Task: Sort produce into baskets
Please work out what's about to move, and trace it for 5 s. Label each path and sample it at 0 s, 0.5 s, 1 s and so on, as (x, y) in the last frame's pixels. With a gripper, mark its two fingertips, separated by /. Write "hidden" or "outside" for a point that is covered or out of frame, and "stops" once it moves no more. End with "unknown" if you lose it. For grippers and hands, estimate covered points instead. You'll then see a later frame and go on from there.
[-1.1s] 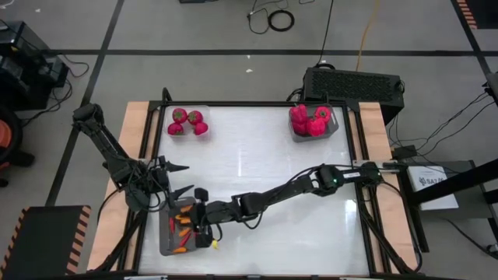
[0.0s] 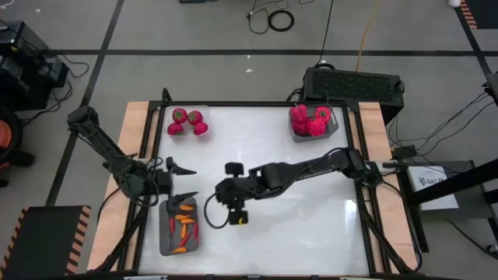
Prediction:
robot's left gripper: (197, 173)/(198, 192) (208, 164)/(207, 184) (211, 138)/(212, 158) (201, 125)/(202, 144) (188, 129)/(189, 147) (192, 140)/(194, 155) (197, 147)/(198, 160) (197, 147)/(198, 161) (196, 145)/(198, 159) stops
robot's right gripper: (220, 200)/(220, 194) (238, 178)/(238, 171) (248, 160)/(248, 154) (272, 148)/(274, 142) (291, 152)/(292, 146) (295, 157)/(296, 152) (299, 161)/(299, 156) (301, 164)/(301, 159) (307, 161)/(308, 156) (309, 154)/(310, 149) (308, 151)/(310, 146)

